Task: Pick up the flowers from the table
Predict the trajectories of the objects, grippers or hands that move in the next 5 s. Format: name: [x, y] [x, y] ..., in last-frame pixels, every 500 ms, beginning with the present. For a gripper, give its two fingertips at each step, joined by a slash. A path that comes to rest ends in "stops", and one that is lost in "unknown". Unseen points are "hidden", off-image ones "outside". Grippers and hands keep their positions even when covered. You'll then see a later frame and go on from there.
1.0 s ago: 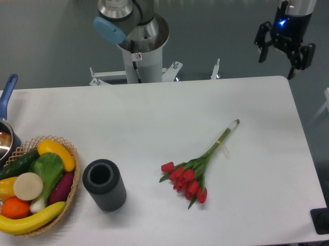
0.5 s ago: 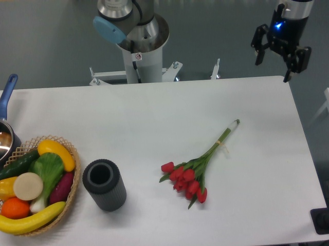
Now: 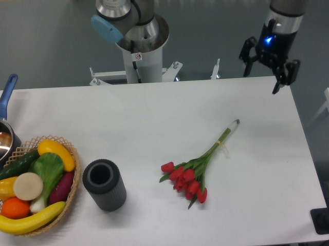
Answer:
bunch of red tulips: [196, 167] [196, 167] [196, 167] [196, 167] [196, 167] [196, 167] [196, 167] [196, 167] [197, 167] [199, 167] [195, 158]
gripper: [274, 90]/[248, 74] [247, 118]/[221, 103] [235, 139]/[210, 125] [216, 154]/[194, 137] [219, 162]/[197, 145] [212, 164]/[192, 147] [212, 166]/[192, 150] [208, 166]/[196, 157] [206, 164]/[200, 160] [212, 161]/[206, 157] [204, 154]/[197, 150]

